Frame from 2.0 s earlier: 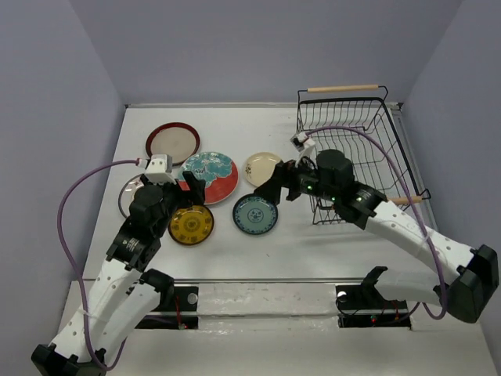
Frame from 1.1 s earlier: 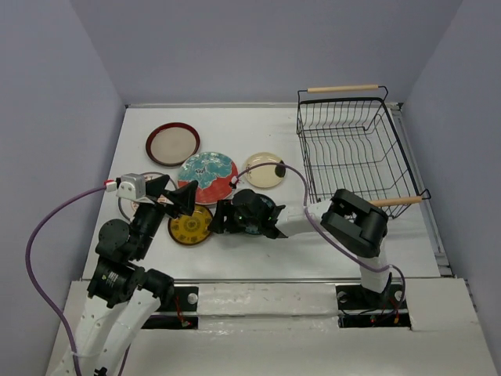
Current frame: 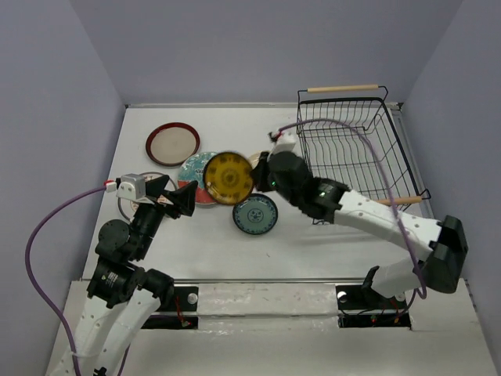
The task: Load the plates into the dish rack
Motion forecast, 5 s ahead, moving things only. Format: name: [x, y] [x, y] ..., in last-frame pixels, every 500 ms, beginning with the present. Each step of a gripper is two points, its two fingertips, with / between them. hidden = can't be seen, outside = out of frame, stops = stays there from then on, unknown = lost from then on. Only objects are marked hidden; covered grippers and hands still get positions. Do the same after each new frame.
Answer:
yellow patterned plate: [229, 178] [376, 99] hidden hidden hidden [372, 141] [372, 141] [372, 141] [372, 141] [372, 141] hidden
small blue patterned plate: [255, 214] [255, 214] [255, 214] [255, 214] [255, 214] [255, 214] [255, 214] [255, 214] [249, 221] [253, 205] [298, 113]
robot's left gripper: [169, 175]/[196, 180] [169, 178]/[196, 185] [174, 181]/[200, 189] [175, 181]/[201, 189] [181, 180]/[207, 187] [190, 183]/[216, 186] [179, 181]/[205, 183] [178, 182]/[204, 186] stops
robot's right gripper: [252, 171]/[252, 171] [394, 100]/[394, 100] [380, 121]/[380, 121] [387, 126]/[387, 126] [374, 130]/[392, 126] [306, 117]/[329, 116] [244, 190]/[256, 184] [265, 210]/[277, 205] [266, 212]/[267, 212] [270, 205]/[270, 205] [321, 113]/[321, 113]

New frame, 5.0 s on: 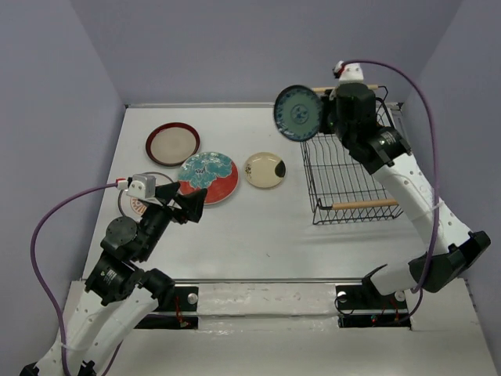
small blue patterned plate: [298, 113] hidden hidden [360, 138] hidden hidden [363, 139] stops
robot's right gripper: [322, 113]/[322, 113] [381, 111]/[381, 111] [380, 125]/[380, 125] [373, 133]/[373, 133] [381, 125]/[381, 125] [380, 128]/[380, 128] [369, 128]/[382, 127] [268, 117]/[277, 115] [252, 160]/[262, 165] [269, 179]/[274, 186] [269, 185]/[274, 193]

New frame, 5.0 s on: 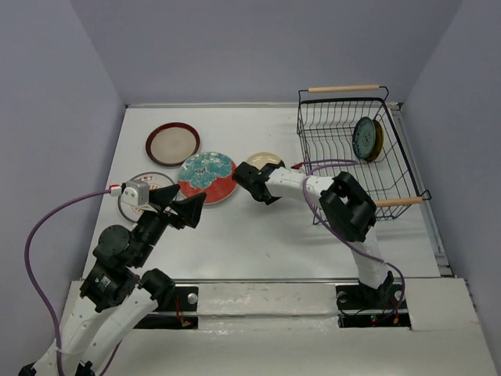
small cream plate: [265, 170] [265, 170] [265, 169] [261, 159] [253, 147] hidden hidden [352, 137] [351, 141] stops
robot's left gripper: [180, 184]/[204, 192] [181, 185]/[206, 193] [183, 185]/[208, 192] [184, 185]/[209, 192] [185, 184]/[210, 191] [185, 184]/[210, 191] [188, 184]/[213, 191] [192, 184]/[217, 190] [193, 184]/[218, 190] stops
robot's right gripper: [269, 186]/[273, 193] [272, 183]/[276, 190] [275, 182]/[276, 184] [285, 172]/[285, 172] [269, 150]/[269, 150] [298, 87]/[298, 87] [361, 105]/[361, 105] [364, 122]/[364, 122] [361, 128]/[361, 128] [359, 128]/[363, 126] [336, 121]/[356, 121]

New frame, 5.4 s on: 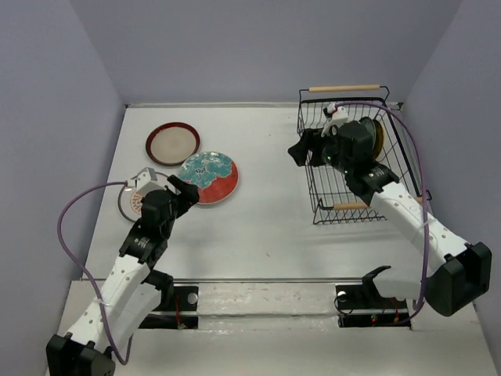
red and teal floral plate: [208, 178] [208, 178] [208, 178] [211, 179] [214, 181] [220, 188] [223, 193] [224, 194] [224, 192] [222, 188] [221, 176]
robot's left gripper: [178, 198]/[196, 186] [186, 201]/[198, 187] [191, 203]/[200, 191] [193, 195]/[195, 193] [192, 192]/[193, 190] [192, 195]/[193, 194] [197, 203]/[199, 201] [200, 208]/[204, 203] [199, 201]/[199, 201] [195, 199]/[195, 198] [192, 192]/[193, 191]
robot's right gripper: [290, 148]/[306, 145] [275, 169]/[287, 163] [273, 171]/[284, 164] [270, 172]/[280, 166] [256, 175]/[269, 169] [241, 177]/[256, 177] [242, 184]/[252, 185] [243, 187]/[246, 187] [237, 188]/[246, 188] [234, 188]/[241, 189] [233, 178]/[234, 178]

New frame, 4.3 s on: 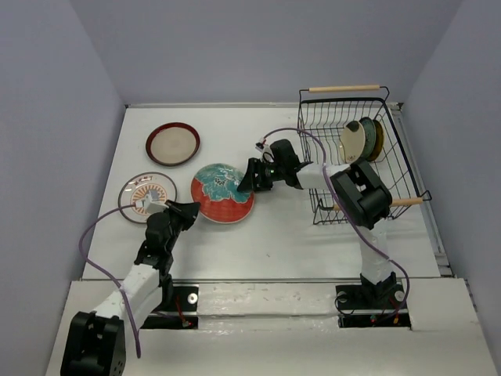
red and teal floral plate: [222, 193] [221, 182] [252, 150] [339, 92] [359, 109] [345, 127] [341, 131] [338, 134] stops
robot's left gripper: [197, 202]/[197, 201] [195, 192]/[195, 192] [191, 176]/[206, 169] [190, 177]/[211, 182] [191, 188]/[213, 194] [193, 189]/[215, 194] [194, 189]/[216, 194] [193, 188]/[215, 193] [189, 188]/[212, 190] [178, 184]/[202, 186] [158, 173]/[185, 177]
robot's right gripper: [236, 191]/[244, 192] [229, 186]/[234, 186] [240, 158]/[241, 158] [356, 93]/[359, 94] [365, 113]/[368, 113] [355, 123]/[358, 123] [350, 129]/[353, 129] [346, 131]/[349, 131] [337, 114]/[360, 115] [263, 124]/[284, 121] [187, 181]/[196, 180]

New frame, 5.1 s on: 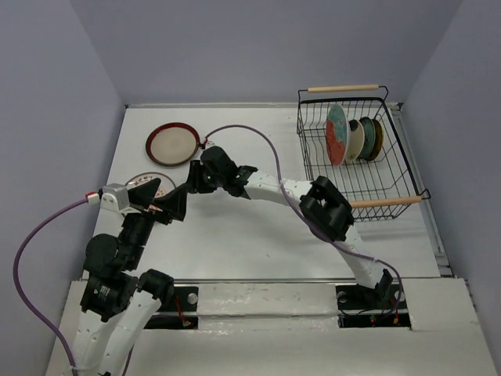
white plate with orange sunburst: [147, 197] [147, 197] [149, 197] [196, 164] [318, 99] [324, 113] [326, 124] [329, 124] [330, 123] hidden hidden
robot's right gripper: [184, 188]/[190, 188] [170, 195]/[179, 197] [174, 199]/[174, 199] [223, 160]/[223, 160] [337, 101]/[337, 101] [347, 114]/[347, 114] [339, 125]/[339, 125] [347, 120]/[347, 120] [349, 122]/[349, 122] [348, 120]/[348, 120] [345, 117]/[345, 117]

